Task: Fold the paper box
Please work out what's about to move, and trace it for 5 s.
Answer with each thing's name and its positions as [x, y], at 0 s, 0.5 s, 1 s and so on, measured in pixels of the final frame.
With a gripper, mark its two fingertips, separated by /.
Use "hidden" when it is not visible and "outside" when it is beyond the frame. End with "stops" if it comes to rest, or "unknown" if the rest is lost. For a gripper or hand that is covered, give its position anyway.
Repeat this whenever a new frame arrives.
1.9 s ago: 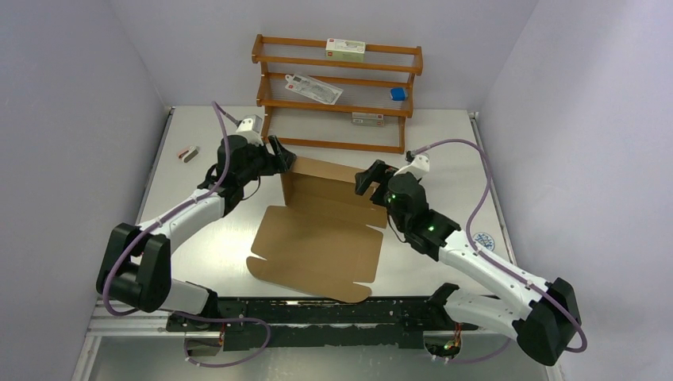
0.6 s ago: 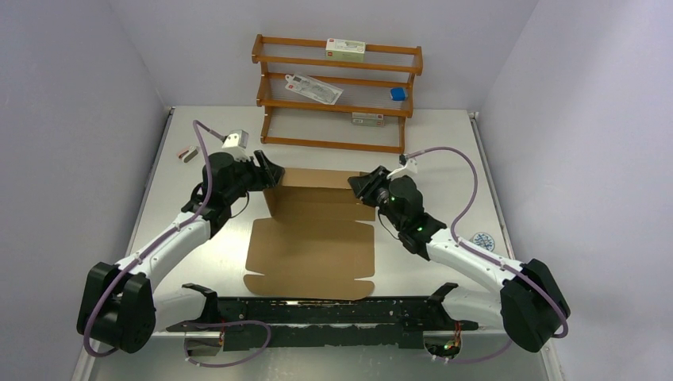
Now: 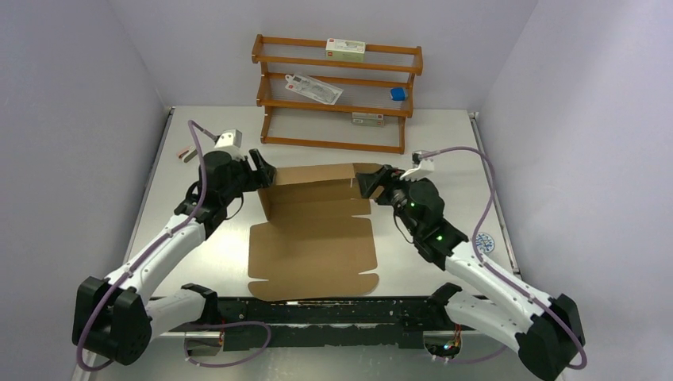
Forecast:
brown cardboard box: [314, 233] [316, 232] [310, 219] [304, 206] [300, 196] [301, 193] [301, 193] [301, 193] [299, 193] [294, 198] [286, 208]
robot's left gripper: [252, 171]/[274, 168] [243, 162]/[268, 160] [286, 175]/[309, 183] [315, 203]/[336, 215] [327, 219]/[348, 233] [336, 213]/[356, 232] [335, 208]/[352, 224] [336, 204]/[341, 208] [334, 202]/[339, 205] [338, 211]/[339, 211] [333, 215]/[334, 216]
robot's right gripper: [359, 172]/[380, 175] [387, 178]/[414, 181] [378, 181]/[396, 178] [382, 183]/[383, 182] [383, 188]/[383, 188] [380, 196]/[381, 196] [379, 198]/[379, 198] [378, 200]/[379, 200] [377, 202]/[377, 202] [369, 207]/[370, 207] [352, 220]/[354, 217]

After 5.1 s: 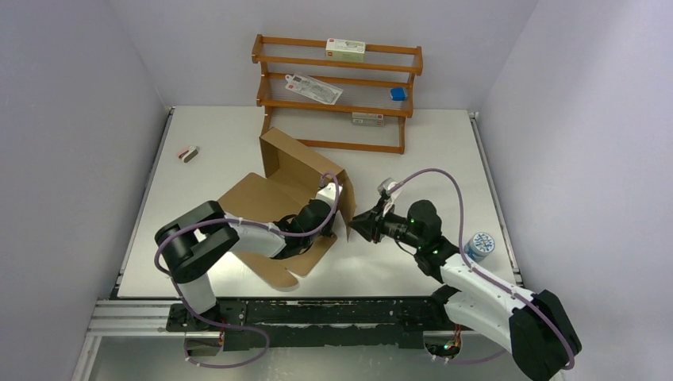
brown cardboard box: [285, 209] [282, 207] [282, 207] [282, 207] [281, 206] [280, 204] [279, 202] [276, 200] [275, 199] [271, 197] [266, 194]
robot's left gripper: [333, 215]/[334, 216] [325, 210]/[338, 216] [318, 216]/[334, 225] [317, 222]/[335, 233] [317, 213]/[329, 219] [323, 214]/[327, 216] [322, 214]/[326, 215] [316, 213]/[330, 221] [313, 210]/[330, 219] [309, 202]/[321, 207] [309, 199]/[313, 200]
robot's right gripper: [348, 222]/[352, 218] [348, 221]/[359, 210] [349, 222]/[360, 212] [348, 221]/[359, 211] [347, 221]/[358, 211] [345, 224]/[357, 211] [370, 186]/[389, 175] [365, 189]/[382, 181] [352, 198]/[366, 188] [346, 202]/[358, 191] [329, 200]/[341, 186]

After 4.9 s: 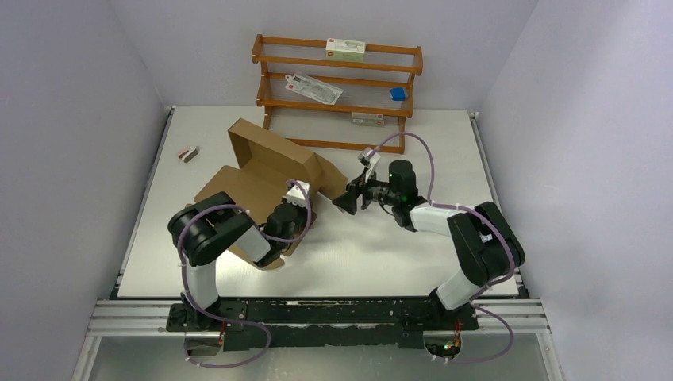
brown cardboard box: [266, 194] [264, 194] [265, 194] [273, 198] [284, 203] [289, 218] [284, 224] [282, 223] [282, 220] [278, 206] [272, 200]
robot's left gripper: [309, 200]/[314, 201] [307, 201]/[310, 201] [301, 199]/[311, 200] [282, 206]/[298, 207] [292, 212]/[307, 213] [315, 226]/[330, 228] [310, 219]/[333, 226] [323, 210]/[348, 221] [316, 207]/[336, 212] [304, 201]/[319, 203] [310, 207]/[315, 207]
robot's right gripper: [333, 200]/[344, 187] [331, 198]/[338, 192] [343, 196]/[343, 196] [351, 199]/[351, 199] [354, 205]/[354, 205] [362, 201]/[362, 201] [359, 203]/[359, 203] [357, 206]/[357, 206] [356, 206]/[356, 206] [355, 207]/[355, 207] [347, 212]/[347, 211]

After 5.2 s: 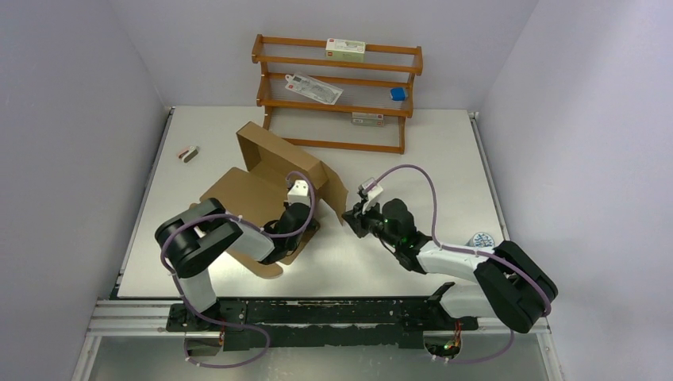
brown cardboard box: [270, 200] [270, 205] [273, 210] [272, 211] [271, 211] [265, 212] [259, 213] [256, 214] [254, 212] [255, 215] [257, 220]
robot's left gripper: [311, 207]/[313, 207] [311, 206]/[311, 206] [315, 209]/[315, 209] [318, 210]/[318, 210] [322, 213]/[322, 213] [315, 214]/[321, 216] [306, 217]/[317, 220] [298, 224]/[306, 226] [285, 226]/[288, 226] [290, 226]/[293, 226] [294, 226]/[296, 225]
robot's right gripper: [342, 214]/[344, 213] [341, 212]/[349, 203] [364, 178]/[375, 172] [338, 198]/[346, 189] [324, 206]/[333, 191] [321, 208]/[329, 194] [321, 209]/[329, 194] [319, 211]/[327, 196] [316, 218]/[325, 201] [307, 219]/[320, 198] [302, 205]/[323, 189]

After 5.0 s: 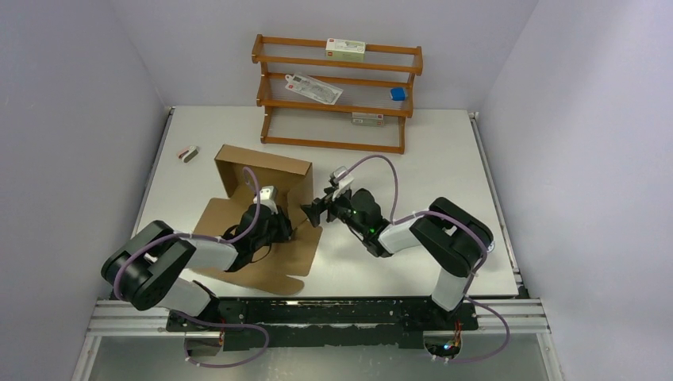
brown cardboard box: [258, 220] [262, 227] [267, 235] [271, 229] [274, 220] [274, 219] [274, 219] [274, 219] [273, 221] [273, 229] [276, 235]
robot's left gripper: [294, 226]/[296, 226] [303, 231]/[304, 231] [305, 234]/[306, 234] [309, 238]/[309, 238] [302, 232]/[306, 232] [273, 159]/[296, 160] [258, 145]/[283, 145] [273, 144]/[295, 146] [283, 145]/[297, 147] [295, 155]/[306, 157] [290, 159]/[308, 163]
robot's right gripper: [302, 205]/[324, 189] [300, 218]/[319, 200] [299, 211]/[320, 196] [301, 207]/[320, 196] [305, 207]/[319, 199] [315, 196]/[333, 182] [322, 173]/[341, 159] [325, 169]/[333, 164] [329, 179]/[329, 178] [329, 188]/[329, 188] [328, 194]/[331, 193]

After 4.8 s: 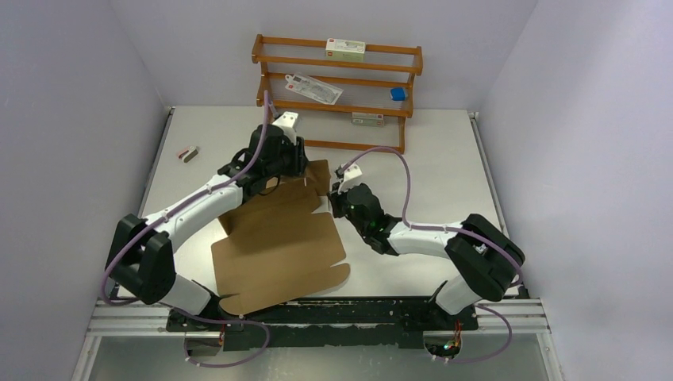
brown cardboard box: [277, 236] [276, 234] [276, 234] [276, 234] [269, 235] [260, 234] stops
robot's left gripper: [299, 159]/[309, 162] [281, 155]/[304, 160] [262, 156]/[287, 158] [267, 163]/[290, 167] [268, 163]/[291, 168] [269, 164]/[291, 168] [267, 167]/[288, 171] [272, 197]/[298, 203] [284, 219]/[310, 226] [292, 214]/[317, 222] [293, 209]/[304, 210]
robot's right gripper: [328, 193]/[328, 193] [330, 191]/[344, 183] [346, 166]/[365, 155] [329, 180]/[341, 167] [318, 197]/[323, 178] [319, 200]/[322, 186] [322, 199]/[324, 196] [328, 193]/[329, 192] [328, 195]/[328, 195] stops

